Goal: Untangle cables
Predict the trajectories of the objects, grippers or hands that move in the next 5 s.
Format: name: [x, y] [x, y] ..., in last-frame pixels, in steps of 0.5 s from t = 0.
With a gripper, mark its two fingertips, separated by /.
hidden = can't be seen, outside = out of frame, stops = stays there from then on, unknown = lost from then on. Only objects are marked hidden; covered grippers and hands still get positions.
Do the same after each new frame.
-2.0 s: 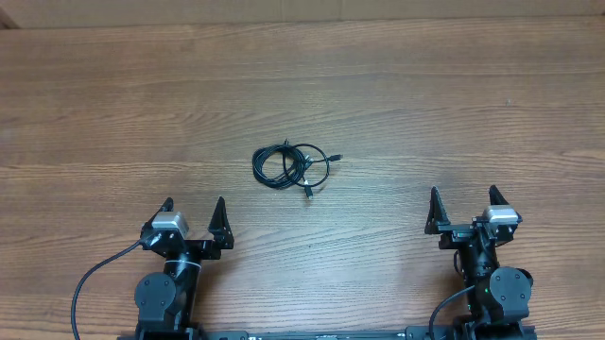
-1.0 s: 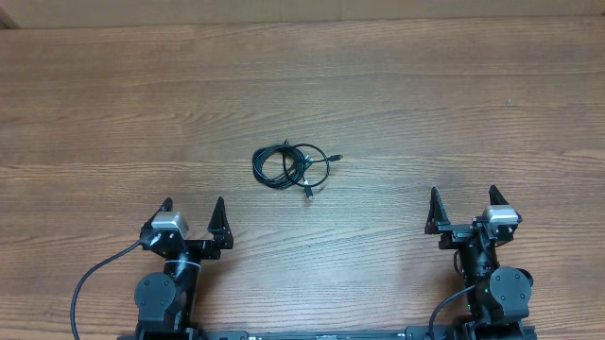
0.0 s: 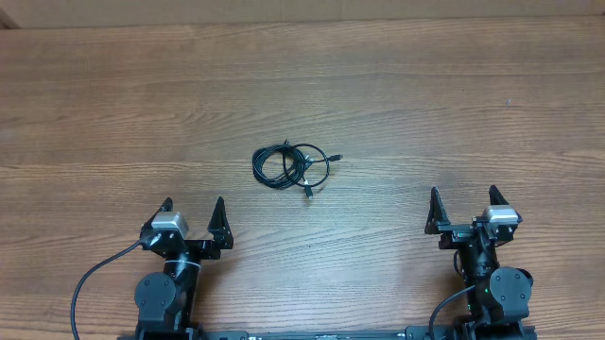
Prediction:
robot's left gripper: [172, 201]/[219, 199] [172, 201]/[219, 199] [172, 201]/[219, 199] [172, 201]/[219, 199] [172, 201]/[219, 199] [172, 201]/[219, 199] [170, 201]/[216, 198] [160, 206]/[210, 202] [138, 199]/[200, 202] [199, 172]/[231, 169] [238, 166]/[239, 165]

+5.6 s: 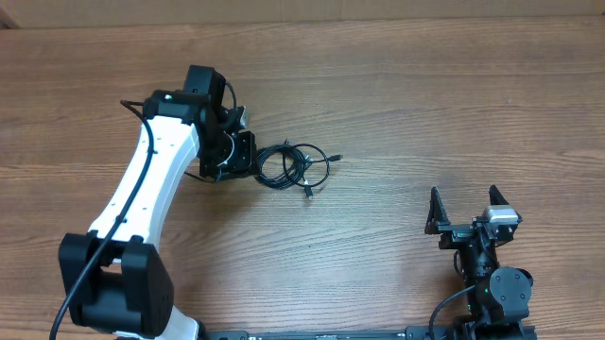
robot's left gripper: [249, 174]/[258, 172] [258, 179]/[273, 175] [253, 172]/[268, 169] [250, 182]/[268, 178] [245, 188]/[285, 180] stops
robot's right gripper: [435, 191]/[487, 189] [435, 191]/[487, 189] [435, 191]/[487, 189] [435, 191]/[487, 189] [435, 191]/[487, 189] [435, 191]/[487, 189] [435, 191]/[487, 189] [418, 197]/[455, 191] [420, 200]/[455, 199] [419, 158]/[461, 177] [398, 177]/[399, 177]

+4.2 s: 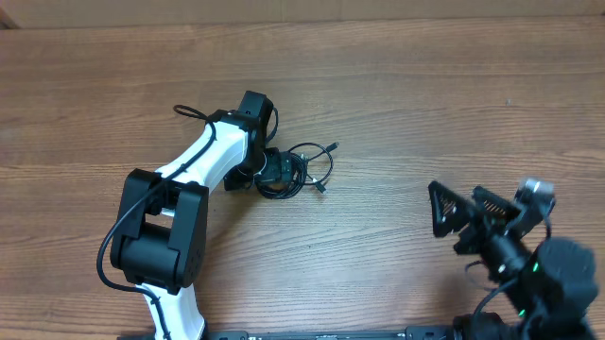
robot's right gripper: [434, 184]/[472, 189] [399, 159]/[433, 179] [374, 174]/[389, 182] [334, 172]/[355, 178] [325, 169]/[344, 174] [330, 168]/[334, 170] [329, 168]/[335, 170] [317, 160]/[357, 171] [324, 156]/[365, 167] stops

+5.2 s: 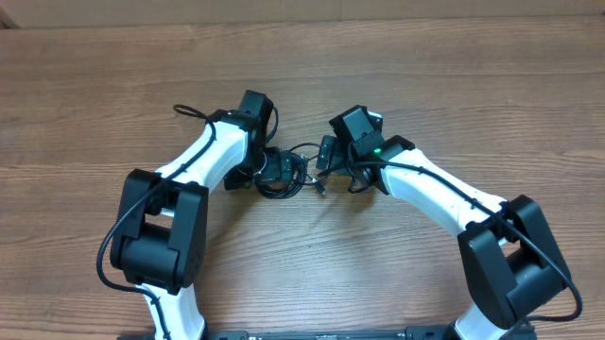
robot's left gripper: [245, 185]/[285, 178] [245, 185]/[285, 178] [245, 185]/[285, 178] [245, 185]/[285, 178] [245, 185]/[285, 178] [245, 185]/[285, 178] [245, 185]/[285, 178] [245, 185]/[285, 178] [245, 183]/[285, 180] [247, 180]/[288, 178] [255, 144]/[297, 139]
robot's right gripper: [325, 155]/[365, 166] [325, 155]/[365, 166] [325, 155]/[365, 166] [325, 155]/[365, 166] [325, 155]/[365, 166] [325, 155]/[365, 166] [325, 155]/[365, 166] [325, 155]/[365, 166] [324, 154]/[364, 165] [313, 141]/[351, 154] [313, 141]/[351, 154]

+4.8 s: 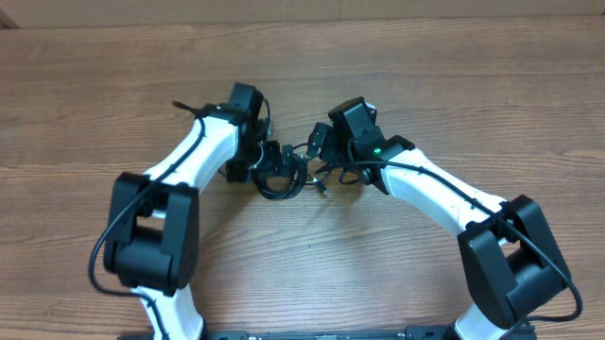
robot's left gripper: [254, 177]/[293, 171] [249, 130]/[292, 126] [257, 131]/[257, 131] [263, 145]/[264, 145] [259, 144]/[261, 144] [257, 143]/[259, 143] [249, 140]/[250, 139] [247, 155]/[266, 151] [231, 161]/[268, 152] stops
robot's right gripper: [313, 141]/[351, 154] [312, 141]/[351, 154] [313, 141]/[351, 154] [312, 141]/[351, 154] [312, 141]/[351, 154] [308, 131]/[346, 144] [308, 159]/[342, 172] [323, 177]/[362, 191] [376, 142]/[410, 166] [384, 139]/[417, 165] [384, 139]/[417, 165]

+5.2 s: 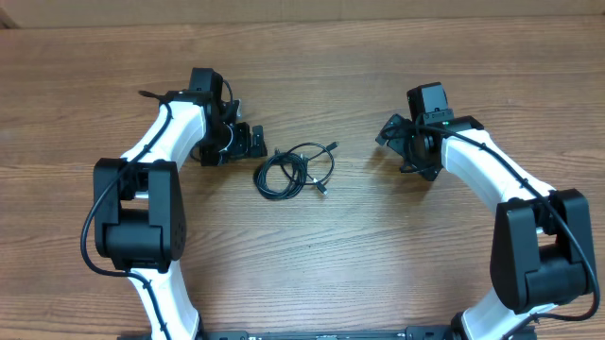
robot's left gripper: [228, 160]/[266, 153] [228, 161]/[266, 153] [228, 160]/[266, 153] [228, 161]/[266, 153] [228, 160]/[266, 153] [228, 160]/[266, 153] [228, 160]/[266, 153] [228, 160]/[266, 153] [228, 161]/[266, 153] [229, 162]/[266, 153] [232, 168]/[240, 165]

